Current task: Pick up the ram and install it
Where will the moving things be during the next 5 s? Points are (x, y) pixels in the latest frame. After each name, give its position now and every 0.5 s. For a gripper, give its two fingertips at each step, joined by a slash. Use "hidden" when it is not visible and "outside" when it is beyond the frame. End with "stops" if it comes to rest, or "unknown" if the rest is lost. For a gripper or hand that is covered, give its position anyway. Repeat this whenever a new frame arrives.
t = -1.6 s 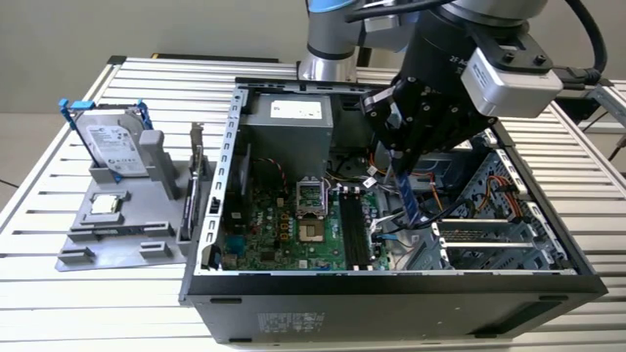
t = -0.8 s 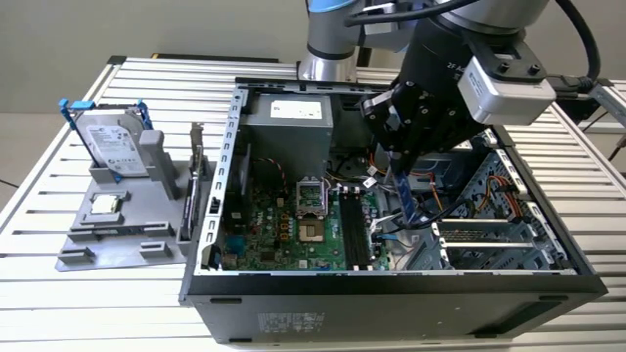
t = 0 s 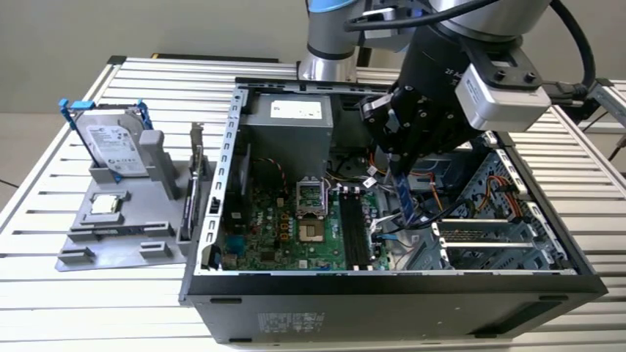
gripper: (398, 170)/(398, 170) (398, 172)/(398, 172) (398, 174)/(398, 174) (398, 174)/(398, 174) (398, 174)/(398, 174) (398, 175)/(398, 175) (397, 177)/(397, 177) (397, 178)/(397, 178) (396, 179)/(396, 179) stops

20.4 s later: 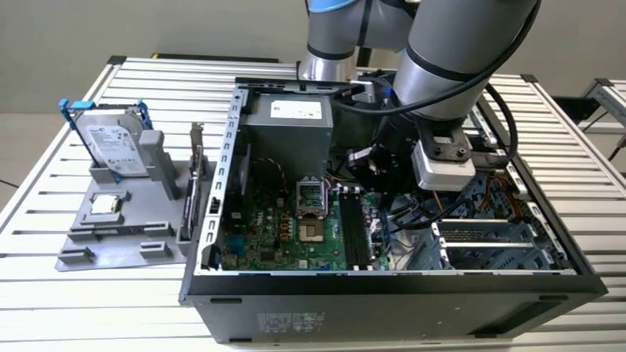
gripper: (383, 204)/(383, 204) (381, 204)/(381, 204) (379, 203)/(379, 203) (378, 205)/(378, 205) (377, 205)/(377, 205) (377, 205)/(377, 205) (377, 205)/(377, 205) (375, 207)/(375, 207) (374, 209)/(374, 209) stops

